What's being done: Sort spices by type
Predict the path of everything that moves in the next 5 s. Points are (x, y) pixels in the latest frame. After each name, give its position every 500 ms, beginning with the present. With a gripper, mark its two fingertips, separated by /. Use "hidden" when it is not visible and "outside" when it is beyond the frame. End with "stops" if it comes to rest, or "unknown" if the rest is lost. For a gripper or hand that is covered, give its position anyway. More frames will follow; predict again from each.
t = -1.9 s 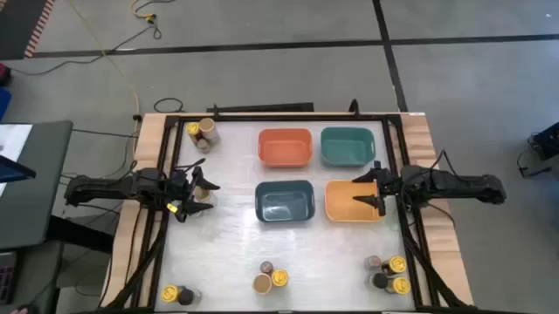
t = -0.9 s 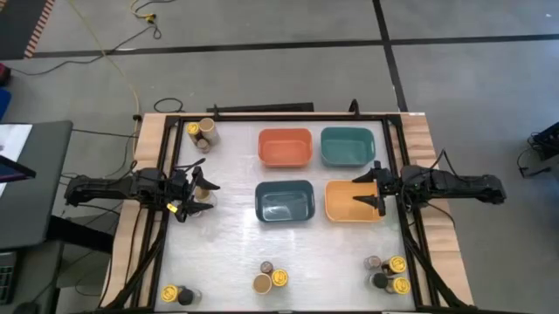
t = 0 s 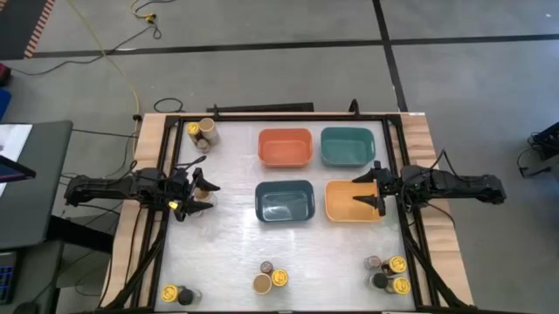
spice jar with tan lid: (205, 196) (205, 196) (205, 196) (205, 196) (205, 196) (205, 196) (207, 192) (209, 187) (212, 182) (227, 170) (246, 156)
robot's left gripper: (221, 192)/(216, 206) (210, 165)/(208, 184) (223, 161)/(228, 176) (208, 175)/(221, 185) (199, 183)/(211, 195) (195, 187)/(206, 199) (195, 187)/(205, 200) (194, 192)/(203, 203) (207, 179)/(217, 189) (236, 154)/(246, 165) (259, 137)/(268, 149)

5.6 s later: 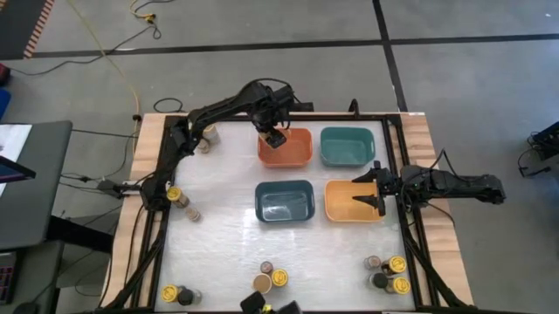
robot's left gripper: (264, 134)/(272, 144) (268, 135)/(276, 145) (267, 135)/(276, 145) (268, 134)/(277, 144) (266, 135)/(276, 145) (266, 133)/(277, 146) (265, 126)/(277, 139) (249, 112)/(258, 130) (241, 123)/(252, 142) (252, 148)/(261, 169) (250, 176)/(255, 198)
robot's right gripper: (352, 198)/(352, 182) (352, 198)/(352, 182) (352, 198)/(352, 182) (352, 198)/(352, 182) (352, 198)/(352, 182) (352, 198)/(352, 182) (352, 198)/(352, 182) (352, 198)/(352, 182) (352, 197)/(351, 181) (351, 194)/(351, 177) (349, 183)/(349, 166)

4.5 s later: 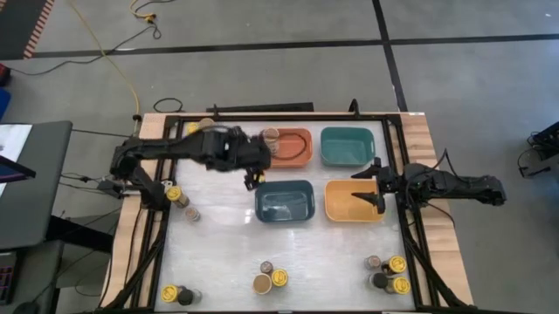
robot's left gripper: (252, 148)/(261, 169) (250, 176)/(255, 198) (232, 186)/(234, 208) (229, 194)/(228, 216) stops
robot's right gripper: (351, 194)/(351, 177) (349, 183)/(349, 166) (333, 168)/(341, 157) (359, 211)/(375, 204) (395, 245)/(412, 238) (395, 269)/(406, 254) (395, 278)/(405, 262) (395, 272)/(405, 257) stops

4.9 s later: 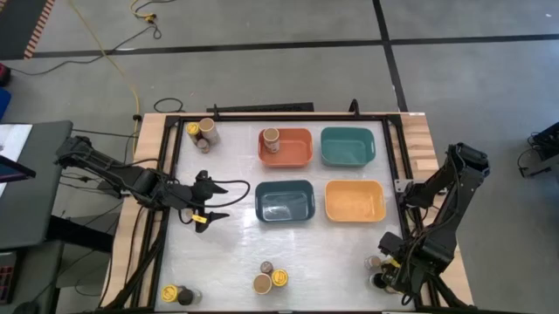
dark spice jar with yellow lid: (393, 265) (393, 265) (393, 265) (393, 265) (393, 265) (393, 265) (392, 265) (401, 256) (387, 231) (374, 206) (360, 181)
robot's right gripper: (395, 270)/(405, 255) (395, 270)/(405, 255) (393, 272)/(407, 253) (391, 273)/(405, 254) (390, 274)/(403, 256) (392, 273)/(403, 258) (393, 273)/(402, 261) (402, 256)/(413, 245) (381, 228)/(393, 221) (366, 205)/(379, 199) (361, 180)/(373, 172)

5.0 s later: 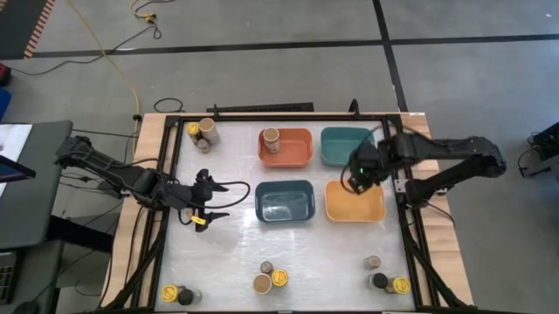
dark spice jar with yellow lid: (360, 181) (368, 149) (364, 143) (362, 141) stops
robot's left gripper: (229, 192)/(230, 214) (229, 191)/(230, 214) (229, 191)/(230, 214) (229, 192)/(230, 214) (229, 191)/(230, 213) (229, 191)/(230, 213) (229, 191)/(230, 213) (229, 191)/(230, 213) (229, 182)/(231, 204) (216, 175)/(221, 197) (223, 190)/(231, 210)
robot's right gripper: (361, 180)/(373, 172) (364, 150)/(375, 143) (361, 145)/(370, 138) (358, 144)/(368, 136) (357, 143)/(367, 136) (355, 143)/(367, 134) (359, 137)/(374, 127) (365, 140)/(383, 135) (351, 167)/(369, 161) (348, 204)/(366, 195) (345, 222)/(357, 210)

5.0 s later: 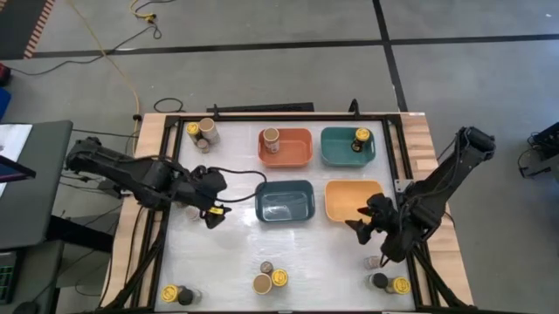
robot's left gripper: (223, 190)/(231, 210) (198, 202)/(197, 224) (196, 208)/(190, 229) (193, 205)/(185, 224) (194, 205)/(187, 223) (193, 206)/(187, 223) (194, 206)/(188, 223) (193, 211)/(189, 222) (193, 211)/(189, 222) (210, 205)/(210, 217) (253, 184)/(257, 196)
robot's right gripper: (345, 222)/(357, 210) (346, 223)/(356, 211) (339, 223)/(349, 215) (333, 215)/(343, 209) (331, 211)/(341, 206) (331, 212)/(341, 206) (331, 212)/(341, 206) (331, 212)/(341, 206) (331, 212)/(341, 206) (341, 208)/(353, 201) (354, 200)/(364, 190)

